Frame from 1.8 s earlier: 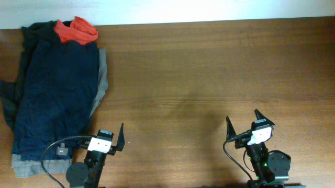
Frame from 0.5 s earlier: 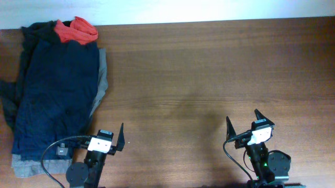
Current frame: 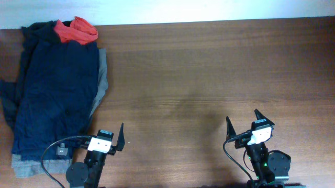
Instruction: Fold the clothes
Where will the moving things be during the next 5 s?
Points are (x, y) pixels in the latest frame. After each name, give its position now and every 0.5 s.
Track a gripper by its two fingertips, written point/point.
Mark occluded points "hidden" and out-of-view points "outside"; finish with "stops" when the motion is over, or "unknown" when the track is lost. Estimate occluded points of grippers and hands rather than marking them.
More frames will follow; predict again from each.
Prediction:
navy blue shorts: (55, 99) (55, 99) (55, 99) (55, 99) (55, 99) (55, 99) (59, 95) (114, 69) (183, 56) (177, 70) (177, 70)
robot's left gripper: (93, 116)/(121, 123) (93, 116)/(121, 123) (88, 113)/(119, 119) (77, 85)/(110, 93) (91, 62)/(117, 68) (77, 79)/(95, 79) (83, 92)/(83, 92) (117, 21)/(117, 21) (166, 33)/(166, 33) (151, 57)/(164, 63) (128, 37)/(138, 40)
robot's right gripper: (228, 117)/(256, 110) (229, 117)/(256, 110) (226, 117)/(253, 110) (234, 100)/(262, 95) (225, 82)/(250, 82) (221, 90)/(244, 90) (223, 90)/(242, 90) (228, 85)/(243, 86) (244, 82)/(259, 86) (235, 85)/(249, 87) (227, 69)/(241, 68)

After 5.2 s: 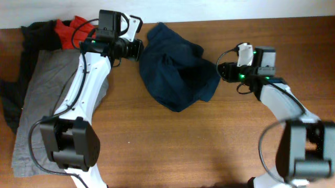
navy blue shorts: (177, 70) (177, 70) (189, 68) (208, 64) (208, 63) (172, 93) (163, 100) (163, 100) (163, 100) (163, 100) (167, 97)
robot's left gripper: (134, 45)/(143, 48) (123, 45)/(135, 48) (122, 44)/(134, 47) (145, 48)/(156, 56) (149, 27)/(163, 39) (106, 13)/(125, 22) (110, 30)/(128, 38) (127, 51)/(140, 57) (131, 56)/(143, 61) (136, 61)/(138, 61) (131, 60)/(132, 61)
robot's right gripper: (219, 67)/(229, 67) (213, 70)/(224, 71) (221, 67)/(222, 67) (239, 23)/(239, 23) (221, 29)/(222, 29) (147, 89)/(158, 79) (203, 67)/(226, 60) (195, 64)/(211, 59) (189, 64)/(202, 60) (195, 61)/(196, 61) (211, 60)/(211, 60)

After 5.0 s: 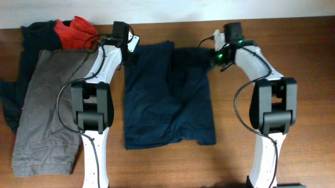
navy blue shorts: (167, 97) (181, 85) (181, 86) (181, 86) (181, 87) (181, 87) (181, 87) (181, 87) (181, 81) (183, 79) (195, 66)
robot's left gripper: (131, 60)/(132, 61) (122, 62)/(123, 62) (101, 53)/(111, 54) (110, 57)/(121, 58) (125, 106)/(133, 107) (146, 130)/(154, 132) (139, 136)/(156, 141) (142, 137)/(154, 139) (140, 127)/(140, 127) (136, 108)/(136, 108) (131, 52)/(131, 52)
robot's right gripper: (211, 60)/(211, 60) (223, 32)/(229, 32) (224, 53)/(249, 53) (231, 60)/(258, 60) (223, 105)/(246, 106) (222, 111)/(245, 114) (226, 108)/(248, 111) (225, 109)/(247, 113) (225, 113)/(245, 117) (218, 125)/(222, 126) (249, 72)/(249, 72)

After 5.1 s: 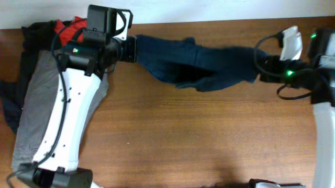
navy blue shorts: (197, 63) (191, 79) (189, 81) (191, 74) (186, 65) (185, 64) (185, 64) (186, 64) (187, 64) stops
robot's left gripper: (129, 45)/(130, 45) (99, 40)/(100, 40) (100, 66)/(100, 66) (133, 34)/(134, 34) (113, 15)/(138, 16) (116, 42)/(141, 45) (119, 59)/(142, 62) (119, 56)/(143, 59) (120, 47)/(144, 50) (116, 47)/(140, 50) (114, 46)/(138, 50)
robot's right gripper: (257, 63)/(257, 63) (276, 66)/(276, 66) (282, 92)/(282, 92) (253, 46)/(253, 46) (223, 28)/(245, 30) (227, 58)/(250, 62) (213, 86)/(232, 89) (222, 101)/(224, 101) (265, 89)/(266, 90) (247, 77)/(262, 83) (251, 96)/(256, 99)

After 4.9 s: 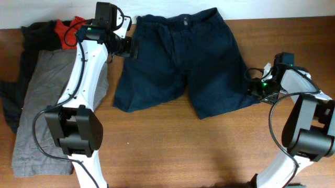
navy blue shorts: (187, 64) (199, 68) (204, 69) (204, 69) (204, 69) (204, 69) (204, 69) (204, 69) (204, 69) (204, 69) (214, 73)
robot's right gripper: (246, 95)/(258, 100) (269, 92)/(270, 92) (286, 54)/(301, 65) (236, 55)/(256, 59) (228, 64)/(250, 67) (200, 68)/(222, 67) (199, 68)/(221, 67) (206, 69)/(230, 67) (233, 89)/(237, 90) (232, 96)/(232, 96) (276, 89)/(276, 89)

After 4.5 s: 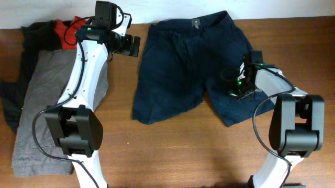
navy blue shorts: (204, 69) (214, 73) (225, 76) (229, 78) (229, 78) (226, 77) (173, 73) (166, 76) stops
robot's left gripper: (114, 43)/(138, 47) (114, 43)/(138, 47) (124, 28)/(147, 34) (158, 33)/(177, 43) (165, 38)/(182, 48) (169, 47)/(169, 48) (129, 44)/(135, 45) (118, 43)/(134, 46) (108, 29)/(127, 32) stops
robot's right gripper: (232, 96)/(232, 96) (276, 89)/(276, 89) (272, 42)/(285, 48) (253, 43)/(268, 48) (253, 44)/(268, 48) (251, 46)/(266, 51) (227, 58)/(242, 61) (201, 80)/(212, 80) (199, 94)/(199, 94) (222, 81)/(222, 81) (227, 82)/(239, 85)

